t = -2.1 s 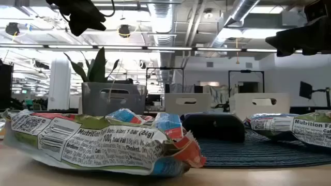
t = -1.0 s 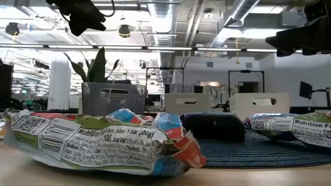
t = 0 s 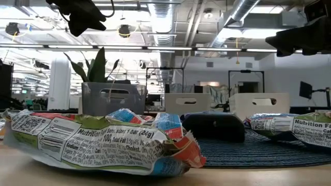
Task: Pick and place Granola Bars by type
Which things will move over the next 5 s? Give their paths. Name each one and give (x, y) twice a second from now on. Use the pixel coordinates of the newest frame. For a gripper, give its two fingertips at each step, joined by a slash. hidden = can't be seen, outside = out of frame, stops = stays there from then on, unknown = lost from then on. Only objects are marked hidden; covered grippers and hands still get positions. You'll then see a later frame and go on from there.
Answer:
blue granola bar: (272, 119) (272, 119) (272, 119) (272, 119) (272, 119) (272, 119) (272, 119) (270, 118) (263, 111) (255, 104) (234, 83)
blue granola bar: (211, 118) (211, 118) (211, 118) (211, 118) (211, 118) (211, 118) (211, 118) (210, 118) (208, 118) (205, 117) (204, 117)
green granola bar: (305, 130) (305, 130) (305, 130) (305, 130) (305, 130) (305, 130) (305, 130) (304, 130) (300, 130) (296, 131) (295, 131)
green granola bar: (103, 144) (103, 144) (103, 144) (103, 144) (103, 144) (103, 144) (103, 144) (102, 144) (96, 144) (90, 145) (88, 145)
robot's left gripper: (106, 29)/(105, 21) (105, 30)/(105, 22) (104, 32)/(108, 23) (110, 29)/(110, 20) (117, 20)/(116, 13) (112, 28)/(111, 23) stops
robot's right gripper: (275, 37)/(266, 41) (275, 36)/(266, 40) (269, 3)/(263, 16) (267, 19)/(263, 32) (278, 81)/(278, 87) (290, 101)/(288, 113) (276, 108)/(275, 113) (282, 120)/(278, 123) (277, 122)/(275, 124) (269, 115)/(269, 116) (232, 82)/(232, 83)

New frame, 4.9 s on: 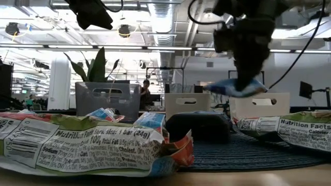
blue granola bar: (236, 88) (228, 64) (250, 73) (252, 74) hidden hidden hidden hidden hidden hidden hidden
robot's right gripper: (238, 90)/(238, 90) (229, 67)/(229, 67) (250, 76)/(250, 76) (252, 77)/(254, 77) (251, 77)/(255, 77) (222, 48)/(224, 52) outside outside (265, 23)/(260, 34) (273, 31)/(267, 41) (300, 36)/(299, 50)

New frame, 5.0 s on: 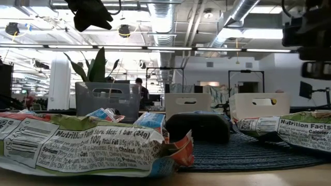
blue granola bar: hidden hidden hidden hidden hidden hidden hidden (277, 100) (246, 69) (253, 87) hidden
robot's right gripper: (300, 36)/(299, 50) outside outside outside outside (321, 120)/outside (319, 129)/(329, 136) (270, 101)/(272, 103) (246, 69)/(246, 69) (255, 78)/(256, 78) (251, 79)/(258, 79)

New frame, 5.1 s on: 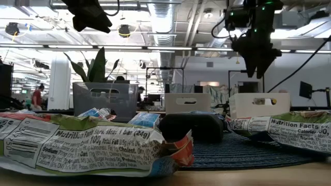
blue granola bar: (200, 117) (200, 117) (200, 117) (200, 117) (200, 117) (198, 117) (194, 117) (190, 117) (187, 117) stops
robot's right gripper: (249, 77)/(257, 78) (272, 45)/(273, 59) (322, 26)/(307, 54) (329, 63)/(310, 93) (303, 58)/(293, 86) (309, 105)/(293, 124) (294, 134)/(288, 142) (233, 109)/(235, 114) (203, 111)/(210, 114) (188, 95)/(195, 98) (187, 103)/(194, 105)

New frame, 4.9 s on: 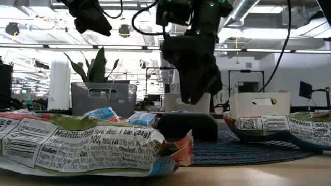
blue granola bar: (184, 117) (185, 117) (191, 111) (209, 70) (245, 52) (256, 60) (256, 76) hidden hidden hidden hidden
robot's right gripper: (186, 101)/(194, 104) (193, 117)/(199, 119) (197, 113)/(198, 113) (209, 61)/(209, 61) (253, 50)/(253, 50) (260, 62)/(260, 62) (255, 76)/(258, 77) (250, 69)/(257, 71) (265, 34)/(268, 43) (266, 16)/(264, 27) outside/(250, 0)

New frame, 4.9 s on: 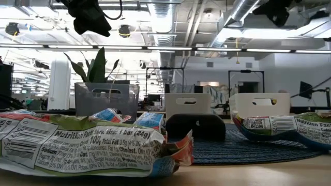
green granola bar: (295, 130) (295, 130) (295, 130) (295, 130) (295, 130) (295, 130) (295, 130) (295, 130) (293, 130) (293, 131) (259, 85)
robot's left gripper: (110, 35)/(110, 30) (110, 35)/(110, 30) (110, 35)/(110, 30) (110, 35)/(110, 30) (110, 35)/(110, 30) (113, 31)/(115, 24) (113, 31)/(115, 24) (108, 37)/(109, 31) (109, 36)/(110, 30) stops
robot's right gripper: outside/(253, 11) outside outside outside/(268, 10) (271, 7)/(263, 18) (283, 18)/(276, 31) outside/(329, 29) outside/(316, 72) outside/(318, 121) (319, 138)/(303, 146) (253, 87)/(253, 89)

